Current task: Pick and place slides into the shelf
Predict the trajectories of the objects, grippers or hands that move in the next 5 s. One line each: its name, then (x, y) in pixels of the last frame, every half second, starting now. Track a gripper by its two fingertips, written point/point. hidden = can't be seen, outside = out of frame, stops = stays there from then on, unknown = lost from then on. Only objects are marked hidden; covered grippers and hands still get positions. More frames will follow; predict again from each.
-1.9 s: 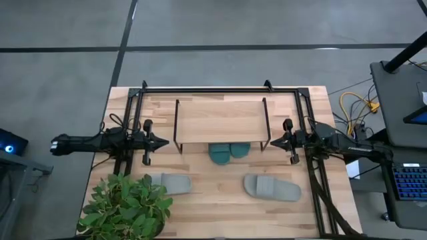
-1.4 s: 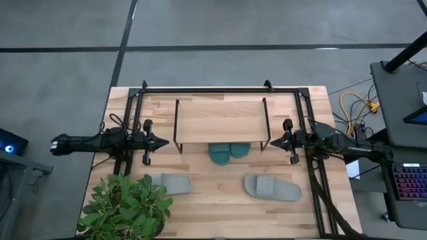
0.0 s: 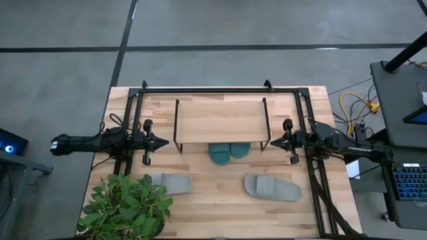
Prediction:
robot's left gripper: (170, 143)/(170, 143) (170, 143)/(170, 143) (170, 143)/(170, 143) (170, 143)/(170, 143) (170, 143)/(170, 143) (167, 138)/(167, 138) (165, 130)/(164, 137) stops
robot's right gripper: (270, 143)/(270, 143) (270, 143)/(270, 143) (270, 143)/(270, 143) (271, 142)/(271, 142) (271, 142)/(271, 142) (277, 138)/(277, 138) (293, 142)/(290, 136) (280, 148)/(276, 142) (271, 147)/(270, 142) (278, 157)/(279, 154) (283, 168)/(284, 165)

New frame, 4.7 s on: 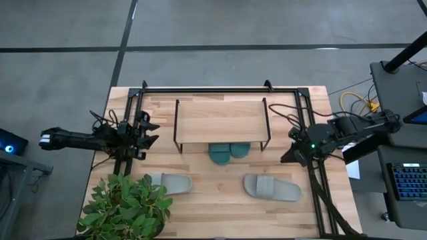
robot's right gripper: (281, 162)/(281, 160) (283, 172)/(284, 169) (280, 182)/(282, 180) (273, 182)/(276, 181) (273, 184)/(276, 182) (270, 186)/(273, 184) (267, 184)/(270, 182) (266, 182)/(269, 181) (266, 183)/(267, 183) (266, 183)/(266, 183) (264, 180)/(264, 180)

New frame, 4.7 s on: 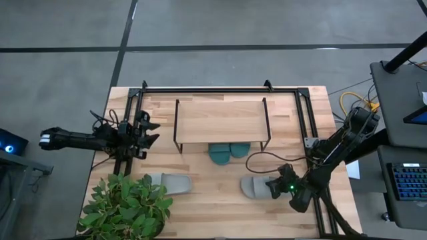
gray slide sandal: (269, 188) (267, 177) (264, 165) (264, 152) (267, 141) (269, 137) (270, 132) (272, 128) (274, 125) (276, 123) (278, 119)
robot's left gripper: (165, 128)/(164, 136) (165, 128)/(164, 136) (166, 128)/(165, 136) (174, 123)/(175, 133) (195, 112)/(199, 120) (210, 110)/(213, 117) (225, 116)/(226, 119) (233, 118)/(232, 119) (236, 122)/(235, 120) (242, 123)/(241, 121) (243, 126)/(243, 123)
robot's right gripper: (266, 183)/(266, 183) (264, 176)/(264, 176) (263, 166)/(263, 166) (265, 152)/(265, 152) (268, 144)/(268, 144) (269, 140)/(269, 140) (271, 133)/(271, 133) (273, 129)/(273, 129) (276, 124)/(276, 124) (277, 123)/(277, 123) (279, 119)/(279, 119)

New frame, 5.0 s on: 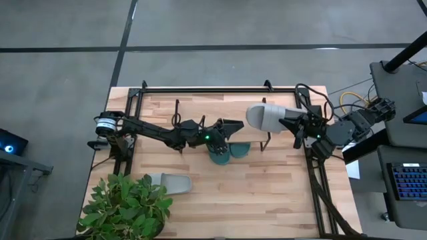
gray slide sandal: (278, 119) (275, 122) (273, 124) (271, 125) (269, 125) (270, 124) (269, 112) (254, 90) (250, 89) stops
robot's left gripper: (243, 126)/(243, 123) (244, 127)/(243, 124) (247, 128)/(245, 125) (246, 127)/(245, 124) (246, 125)/(245, 123) (247, 122)/(247, 122) (243, 113)/(243, 113) (233, 102)/(233, 103) (230, 102)/(230, 102) stops
robot's right gripper: (279, 119)/(279, 119) (277, 123)/(277, 123) (273, 124)/(273, 124) (271, 127)/(271, 127) (270, 128)/(270, 128) (270, 128)/(270, 128) (275, 121)/(276, 119) (285, 110)/(286, 108) (286, 108)/(287, 105) (267, 124)/(268, 118) (264, 117)/(267, 108)

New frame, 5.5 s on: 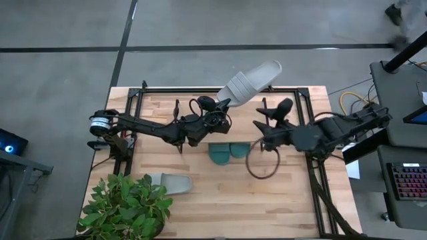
gray slide sandal: (249, 84) (251, 87) (252, 88) (252, 88) (251, 87) (251, 87) (252, 89) (263, 86) (267, 83) (257, 93) (255, 95)
robot's left gripper: (230, 99)/(230, 100) (229, 100)/(229, 100) (231, 103)/(231, 103) (231, 102)/(231, 102) (231, 101)/(231, 102) (231, 101)/(231, 102) (230, 101)/(231, 102) (227, 98)/(229, 103) (226, 113)/(227, 121) (217, 108)/(219, 115) (217, 103)/(218, 108)
robot's right gripper: (253, 120)/(256, 109) (263, 110)/(264, 101) (262, 107)/(263, 98) (256, 100)/(262, 88) (255, 98)/(258, 87) (246, 105)/(247, 94) (246, 100)/(246, 100) (250, 97)/(250, 97) (255, 99)/(255, 99) (254, 109)/(254, 109) (253, 111)/(253, 111)

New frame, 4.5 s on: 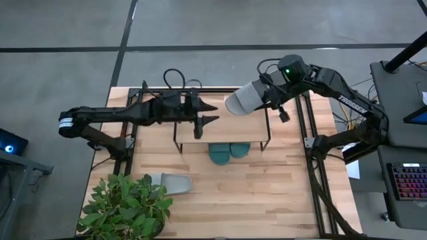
gray slide sandal: (257, 93) (255, 95) (254, 97) (255, 94) (257, 92) (257, 87) (255, 78) (252, 67) (243, 58) (239, 54) (238, 53)
robot's left gripper: (217, 108)/(219, 115) (217, 103)/(218, 108) (226, 106)/(226, 109) (228, 105)/(228, 108) (230, 102)/(230, 102) (230, 96)/(230, 96) (230, 93)/(230, 93) (226, 82)/(226, 82) (220, 81)/(220, 81) stops
robot's right gripper: (254, 109)/(254, 109) (253, 111)/(253, 111) (253, 112)/(253, 112) (253, 113)/(253, 113) (253, 113)/(253, 113) (253, 100)/(253, 97) (270, 94)/(269, 88) (282, 96)/(281, 91) (271, 105)/(270, 100) (255, 101)/(256, 97) (239, 103)/(239, 100)

